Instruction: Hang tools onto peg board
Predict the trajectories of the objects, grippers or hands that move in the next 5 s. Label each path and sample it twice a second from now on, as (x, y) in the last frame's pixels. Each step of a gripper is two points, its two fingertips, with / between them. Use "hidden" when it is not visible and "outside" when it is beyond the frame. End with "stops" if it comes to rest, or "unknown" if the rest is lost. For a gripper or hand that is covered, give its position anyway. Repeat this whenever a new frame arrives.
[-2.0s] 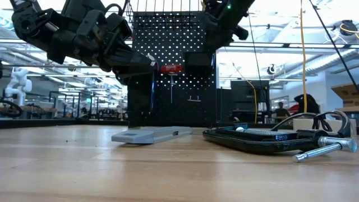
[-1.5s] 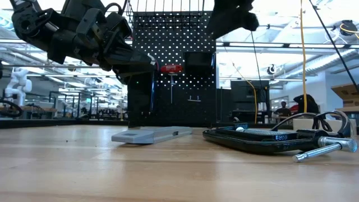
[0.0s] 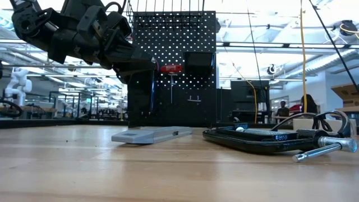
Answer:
small metal tool: hidden hidden hidden hidden (277, 61) (238, 45) (209, 24) (208, 38) (206, 53) hidden hidden
robot's right gripper: outside outside outside outside (313, 61)/(313, 61) (235, 46)/(235, 46) (207, 25)/(207, 25) (207, 41)/(207, 41) (209, 52)/(209, 52) (208, 52)/(211, 53) (208, 42)/(214, 44)

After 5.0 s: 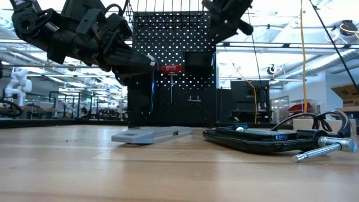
robot's left gripper: (153, 69)/(150, 62) (153, 69)/(150, 62) (153, 68)/(150, 62) (153, 68)/(150, 62) (153, 69)/(150, 63) (149, 83)/(148, 75) (149, 88)/(152, 81) (145, 83)/(149, 75) (161, 111)/(173, 96) (164, 105)/(178, 99) (163, 129)/(179, 126)
robot's right gripper: (208, 42)/(214, 44) (231, 37)/(237, 42) (239, 46)/(246, 54) (223, 47)/(230, 58) (219, 70)/(226, 78) (213, 84)/(220, 91) (214, 93)/(221, 99) (215, 94)/(220, 98) (217, 99)/(220, 101) (228, 109)/(231, 109) (227, 109)/(229, 109)

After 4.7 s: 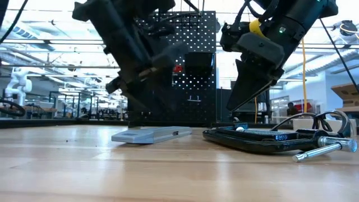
gray spirit level: (151, 135) (155, 135) (127, 133) (111, 134) (112, 133) (114, 131) (119, 70) hidden (96, 1) (98, 2) (105, 4)
robot's left gripper: (159, 112)/(175, 108) (163, 136)/(180, 135) (136, 132)/(147, 138) (133, 130)/(147, 131) (132, 143)/(145, 148) (139, 130)/(147, 133) (144, 77)/(150, 76) outside outside outside outside
robot's right gripper: (228, 109)/(231, 109) (226, 109)/(229, 109) (226, 109)/(229, 109) (224, 109)/(227, 109) (223, 109)/(227, 109) (223, 108)/(226, 109) (202, 91)/(206, 93) (165, 13)/(166, 14) outside stops

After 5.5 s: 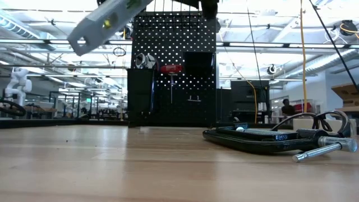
gray spirit level: (117, 14) (116, 22) (114, 29) (114, 35) (114, 40) (119, 46) (127, 50) (133, 55) (139, 60) (143, 63) (144, 65)
robot's left gripper: outside outside (110, 11)/(117, 6) (108, 25)/(116, 21) (103, 25)/(109, 21) (114, 32)/(121, 28) (124, 39)/(131, 36) (128, 42)/(139, 39) (129, 41)/(142, 38) (122, 30)/(132, 28) (123, 41)/(124, 41)
robot's right gripper: outside (199, 29)/(199, 29) (220, 48)/(220, 48) (224, 56)/(224, 56) stops

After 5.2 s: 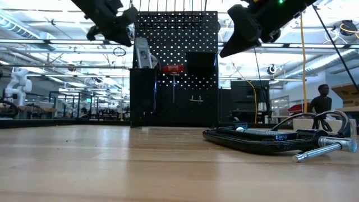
black C-clamp: (274, 141) (274, 141) (274, 141) (274, 141) (274, 141) (274, 141) (274, 141) (261, 132) (234, 88) (226, 40) hidden
robot's left gripper: (130, 44)/(131, 44) (126, 44)/(126, 44) (118, 43)/(118, 43) (108, 37)/(108, 37) (119, 53)/(119, 53) (125, 59)/(125, 57) (125, 59)/(125, 57) (124, 61)/(124, 59) (123, 63)/(123, 62) (123, 64)/(122, 62) (121, 67)/(121, 66)
robot's right gripper: (221, 55)/(221, 55) (220, 55)/(220, 55) (203, 48)/(203, 48) (229, 63)/(229, 63) (255, 83)/(256, 85) (250, 102)/(262, 112) (249, 136)/(261, 140) (252, 136)/(254, 135) (218, 76)/(220, 75) (209, 6)/(210, 6) outside

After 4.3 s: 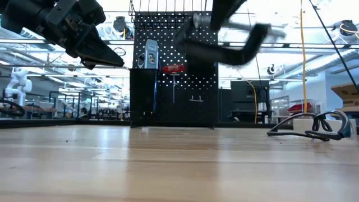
black C-clamp: (226, 40) hidden hidden hidden (190, 0) (188, 1) (188, 4) (187, 8) (182, 17) stops
robot's left gripper: (123, 63)/(123, 62) (122, 66)/(121, 64) (126, 62)/(125, 61) (130, 63)/(130, 62) (130, 62)/(130, 61) (130, 64)/(129, 63) (129, 65)/(129, 64) (129, 64)/(129, 63) (129, 65)/(128, 64) (127, 67)/(127, 66) (127, 51)/(126, 49)
robot's right gripper: (216, 32)/(218, 32) outside outside outside outside outside outside outside outside outside outside

